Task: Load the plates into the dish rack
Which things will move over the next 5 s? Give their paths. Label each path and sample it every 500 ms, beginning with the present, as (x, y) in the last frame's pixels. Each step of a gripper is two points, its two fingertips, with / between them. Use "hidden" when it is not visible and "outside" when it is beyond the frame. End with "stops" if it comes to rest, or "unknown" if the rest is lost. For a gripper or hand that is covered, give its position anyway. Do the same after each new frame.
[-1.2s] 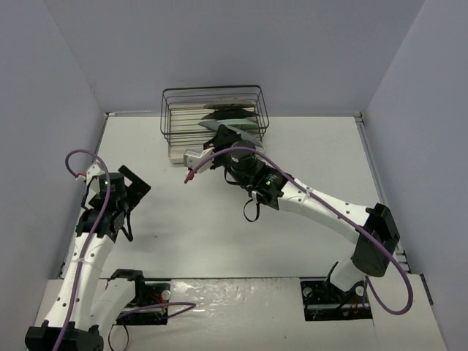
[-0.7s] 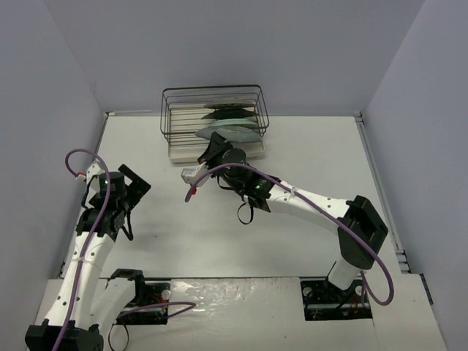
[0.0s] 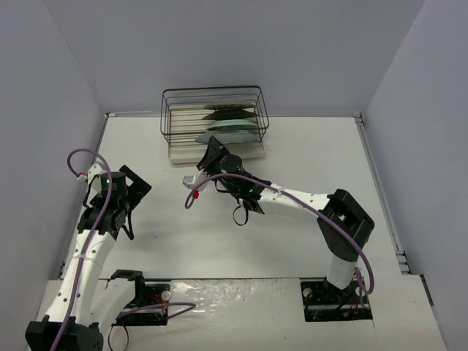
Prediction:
blue-grey patterned plate: (227, 137) (228, 134) (233, 127) (264, 120) (271, 127) (274, 123) (265, 123) (246, 125) (242, 121) (243, 117) (246, 115)
robot's left gripper: (126, 204)/(145, 184) (126, 204)/(145, 184) (157, 173)/(182, 163) (192, 147)/(215, 148) (208, 121)/(231, 129) (207, 112)/(226, 117) (203, 113)/(221, 117) (200, 113)/(218, 116) (199, 113)/(217, 116) (199, 114)/(216, 116) (197, 115)/(213, 116)
robot's right gripper: (212, 138)/(211, 137) (211, 134)/(210, 133) (221, 126)/(220, 124) (254, 116)/(254, 114) (268, 116)/(268, 113) (274, 115)/(275, 113) (265, 111)/(266, 109) (247, 114)/(247, 111) (242, 108)/(241, 106) (247, 104)/(247, 102) (254, 99)/(254, 97)

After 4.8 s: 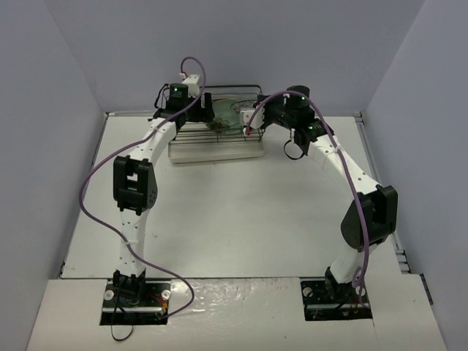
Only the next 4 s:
blue-grey patterned plate: (251, 114) (240, 117) (235, 119) (232, 124) stops
robot's left gripper: (197, 115)/(213, 116) (197, 115)/(213, 116) (198, 116)/(214, 116) (194, 115)/(210, 114) (176, 94)/(194, 93) (161, 96)/(182, 93) (151, 101)/(177, 97) (130, 137)/(158, 129) (122, 173)/(149, 161)
robot's right gripper: (256, 100)/(256, 98) (248, 103)/(249, 101) (243, 106)/(243, 104) (240, 111)/(240, 108) (234, 114)/(234, 112) (231, 116)/(231, 113) (231, 123)/(232, 98) (243, 115)/(257, 83) (311, 142)/(340, 148)

